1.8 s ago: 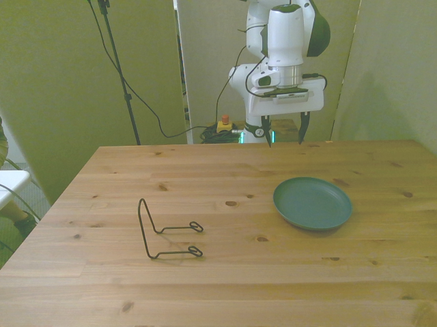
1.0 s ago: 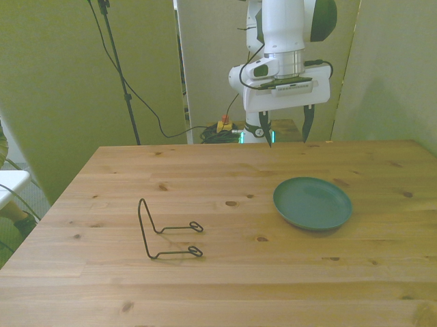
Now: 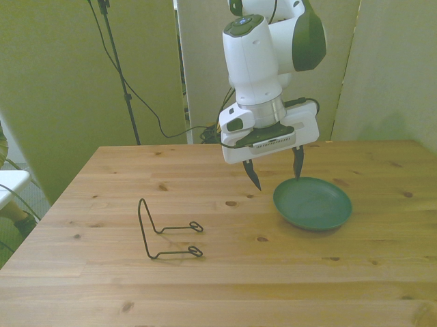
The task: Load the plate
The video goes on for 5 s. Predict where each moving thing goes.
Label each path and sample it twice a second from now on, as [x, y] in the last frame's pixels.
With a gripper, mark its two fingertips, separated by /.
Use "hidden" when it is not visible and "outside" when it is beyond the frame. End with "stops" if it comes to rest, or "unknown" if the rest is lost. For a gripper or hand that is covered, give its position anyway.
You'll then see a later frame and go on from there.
green plate: [313, 204] [313, 204] [313, 204] [313, 204] [313, 204] [313, 204] [313, 204] [313, 204] [314, 204] [317, 204] [309, 189]
robot gripper: [261, 191]/[298, 181] [255, 197]/[290, 187] [257, 202]/[290, 190] [258, 207]/[290, 194] [261, 211]/[293, 198] [268, 214]/[298, 199] [274, 214]/[304, 200] [277, 214]/[301, 202] [280, 214]/[291, 208] [282, 214]/[286, 211] [272, 193]/[275, 191]

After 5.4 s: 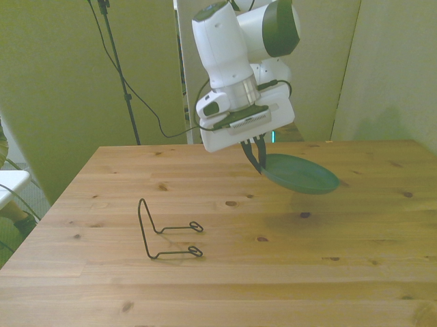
green plate: [300, 174] [259, 172] [218, 171] [179, 171] [147, 176] [141, 188] [147, 197] [161, 207] [162, 210] [162, 212] [162, 214]
robot gripper: [261, 174]/[264, 170] [221, 164]/[224, 162] [180, 155]/[184, 154] [143, 147]/[146, 147] [117, 144]/[120, 145] [113, 152]/[116, 154] [121, 158]/[124, 160] [137, 168]/[140, 170] [138, 171]/[142, 173] [139, 174]/[143, 175] [136, 175]/[143, 177]

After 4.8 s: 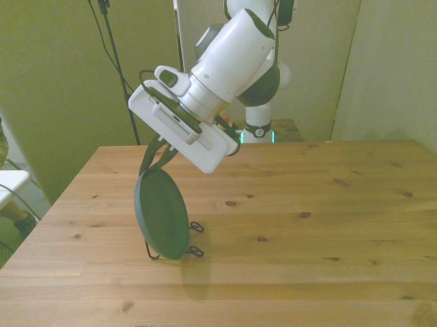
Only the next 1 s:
robot gripper: [139, 176]/[143, 177] [133, 174]/[143, 178] [142, 153]/[164, 166]

